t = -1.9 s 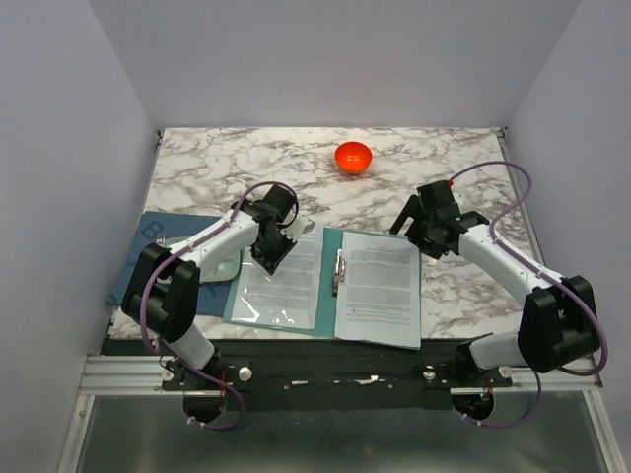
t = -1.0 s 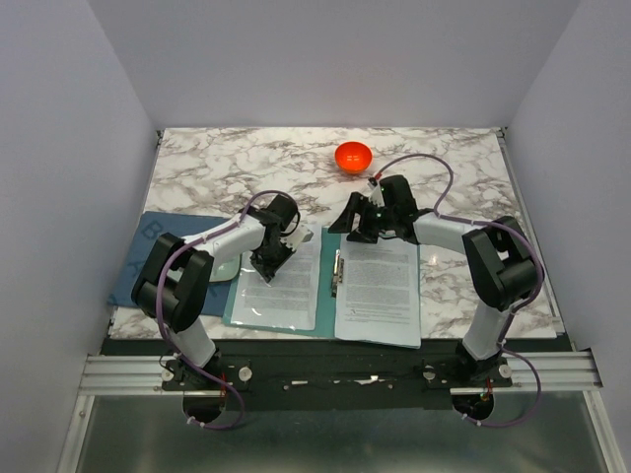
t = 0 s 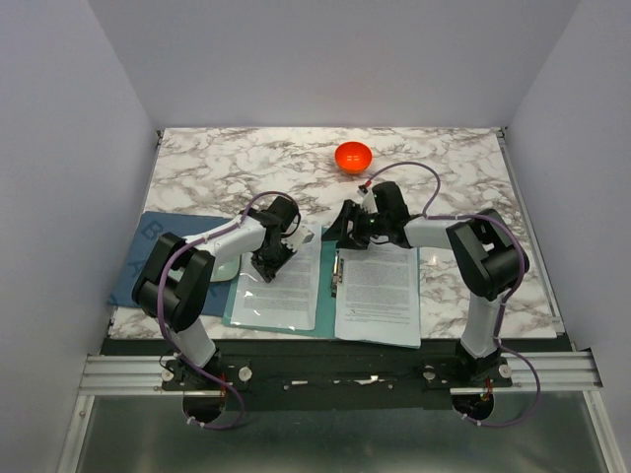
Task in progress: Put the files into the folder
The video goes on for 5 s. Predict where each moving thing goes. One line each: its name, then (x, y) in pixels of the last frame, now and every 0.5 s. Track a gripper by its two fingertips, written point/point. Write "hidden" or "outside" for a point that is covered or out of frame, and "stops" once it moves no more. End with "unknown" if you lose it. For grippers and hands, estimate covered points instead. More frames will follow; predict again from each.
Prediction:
robot's left gripper: (268, 279)/(269, 280) (268, 279)/(269, 280) (268, 279)/(269, 280) (268, 279)/(269, 280) (268, 279)/(269, 280) (268, 279)/(269, 280) (268, 273)/(270, 275) (278, 231)/(292, 241) (298, 215)/(326, 231) (316, 229)/(344, 244) (321, 243)/(348, 256)
robot's right gripper: (322, 239)/(335, 246) (322, 241)/(334, 248) (321, 243)/(332, 250) (322, 243)/(332, 250) (321, 246)/(329, 253) (318, 253)/(326, 259) (320, 259)/(326, 262) (332, 246)/(336, 246) (360, 245)/(360, 245) (361, 257)/(361, 257) (347, 265)/(347, 265)

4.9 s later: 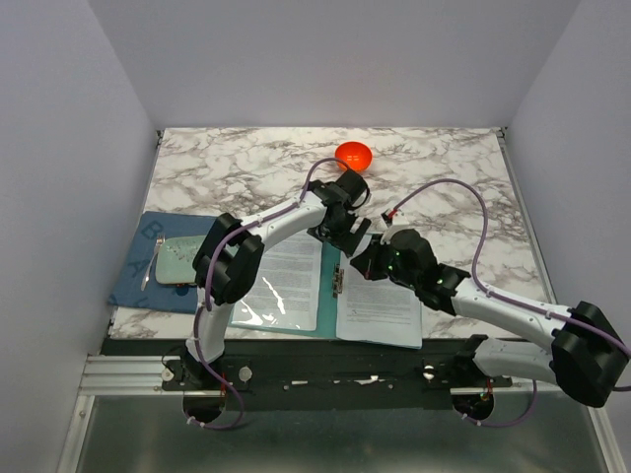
robot's right gripper: (352, 260)/(352, 260) (342, 267)/(342, 267) (336, 267)/(336, 267) (330, 266)/(330, 266) (323, 275)/(323, 275) (320, 283)/(320, 283) stops

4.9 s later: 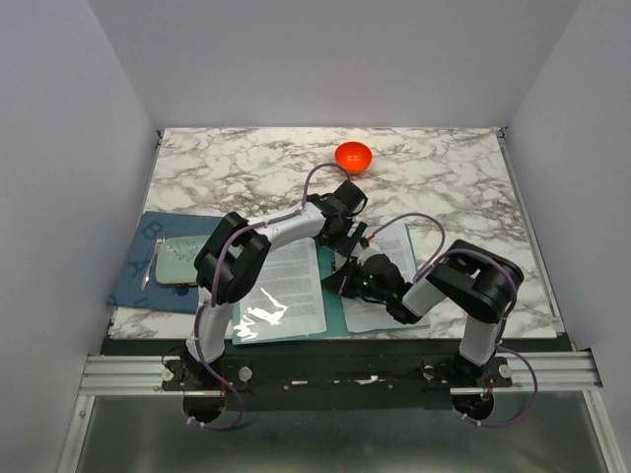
teal folder with printed pages: (327, 284) (328, 280) (328, 277) (328, 277) (328, 277) (328, 277) (327, 276) (336, 278) (348, 278) (348, 270) (344, 264)
robot's left gripper: (317, 241)/(342, 255) (317, 240)/(341, 255) (312, 235)/(337, 251) (318, 216)/(343, 233) (268, 199)/(296, 213) (245, 229)/(273, 243) (233, 229)/(261, 242) (220, 240)/(249, 252) (231, 245)/(258, 253) (238, 243)/(263, 251) (250, 247)/(272, 252)
robot's right gripper: (323, 283)/(323, 283) (319, 287)/(319, 287) (312, 273)/(321, 275) (317, 255)/(328, 255) (332, 267)/(339, 266) (333, 272)/(339, 271) (333, 273)/(337, 272) (333, 270)/(335, 269) (358, 268)/(360, 268) (367, 257)/(368, 257) (364, 254)/(365, 254)

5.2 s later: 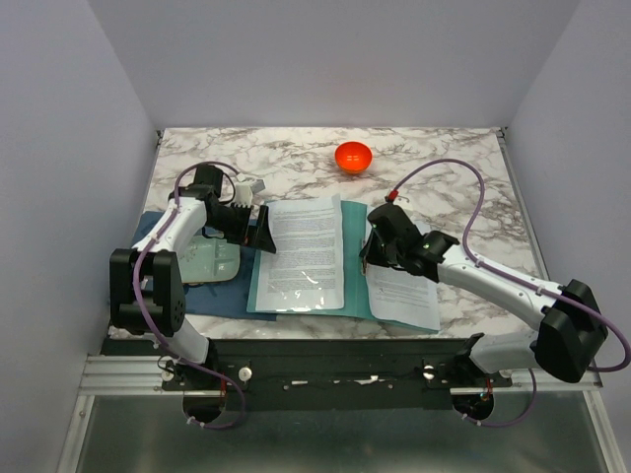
teal folder with printed pages: (343, 265) (345, 267) (341, 265) (334, 263) (340, 263) (353, 268) (368, 271) (375, 278) stops
robot's left gripper: (255, 246)/(275, 249) (257, 245)/(276, 248) (260, 233)/(278, 236) (268, 234)/(284, 237) (288, 224)/(302, 229) (304, 227)/(318, 232) (343, 238)/(357, 247) (364, 232)/(380, 246) (315, 218)/(336, 240) (291, 231)/(314, 253) (290, 228)/(313, 250)
robot's right gripper: (363, 254)/(364, 254) (361, 258)/(362, 259) (356, 266)/(357, 267) (336, 269)/(337, 269) (312, 262)/(331, 266) (375, 222)/(391, 231) (418, 269)/(436, 282) (430, 266)/(448, 281) (425, 273)/(444, 287) (440, 258)/(460, 272) (433, 266)/(449, 277)

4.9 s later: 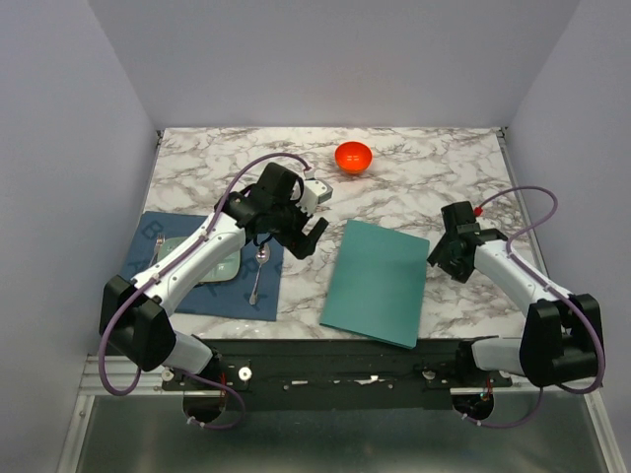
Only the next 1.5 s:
teal folder with printed pages: (376, 283) (369, 280) (364, 279) (363, 279)
robot's left gripper: (291, 229)/(313, 251) (287, 227)/(310, 248) (279, 223)/(303, 243) (267, 218)/(293, 237)
robot's right gripper: (436, 265)/(453, 276) (420, 267)/(433, 274) (397, 255)/(409, 261) (379, 226)/(406, 232)

